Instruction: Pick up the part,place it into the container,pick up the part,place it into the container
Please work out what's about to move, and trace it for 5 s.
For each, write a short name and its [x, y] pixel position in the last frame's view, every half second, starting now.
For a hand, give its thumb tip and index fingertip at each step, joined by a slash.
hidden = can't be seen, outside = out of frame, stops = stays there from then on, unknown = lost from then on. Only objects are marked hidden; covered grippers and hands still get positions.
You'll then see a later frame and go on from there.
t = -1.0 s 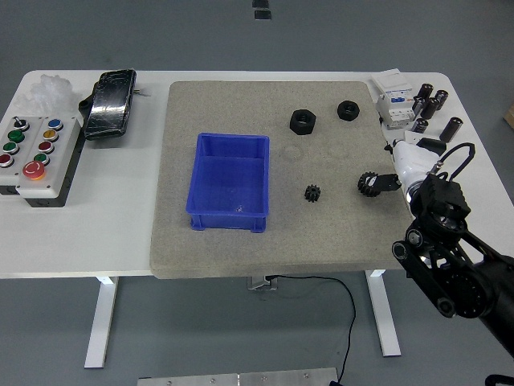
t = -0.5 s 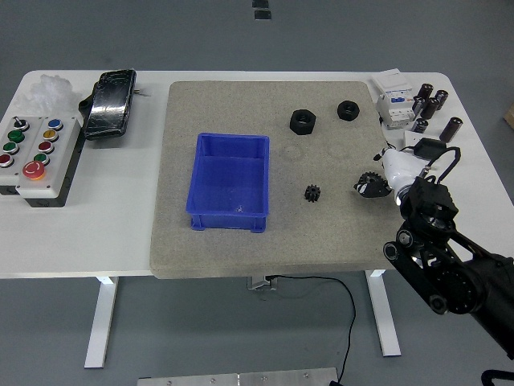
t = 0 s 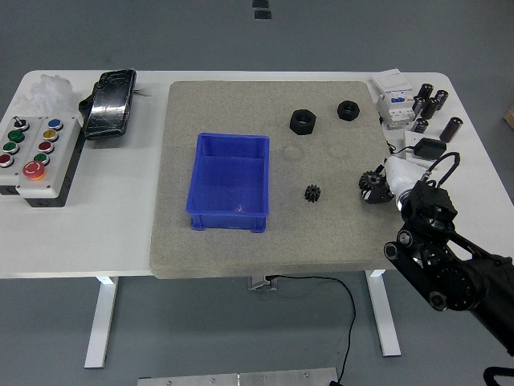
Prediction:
large black gear: [369, 183] [365, 166] [262, 156] [237, 178] [226, 156] [225, 150] stops
small black gear: [312, 193] [312, 193] hidden hidden [312, 193] [312, 193] [312, 194] [309, 188] [235, 151] [233, 157] [250, 168]
blue plastic bin: [229, 182] [229, 182] [229, 182] [229, 182] [230, 171] stops
white and black robot hand: [363, 192]/[375, 172] [356, 175]/[369, 156] [259, 171]/[264, 143] [236, 181]/[240, 143] [264, 170]/[273, 132] [291, 198]/[303, 166] [303, 204]/[310, 181] [304, 199]/[306, 179] [236, 163]/[233, 140] [233, 166]/[234, 133] [281, 92]/[315, 43]

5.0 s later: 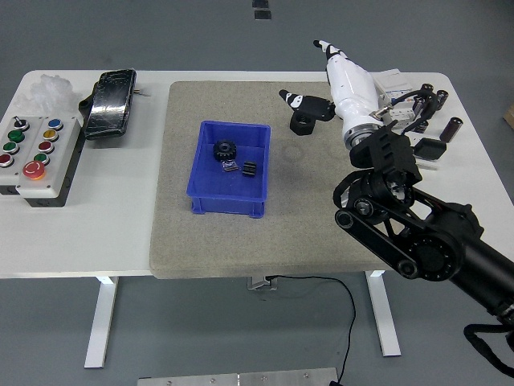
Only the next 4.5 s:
small black gear: [250, 168] [253, 152] stops
white and black robot hand: [281, 92]/[315, 43] [350, 121]/[358, 94] [457, 133]/[418, 129] [500, 114]/[459, 105] [459, 136]/[415, 126] [449, 140]/[407, 134] [476, 128]/[439, 115] [512, 126]/[490, 104] [512, 131]/[508, 116] outside

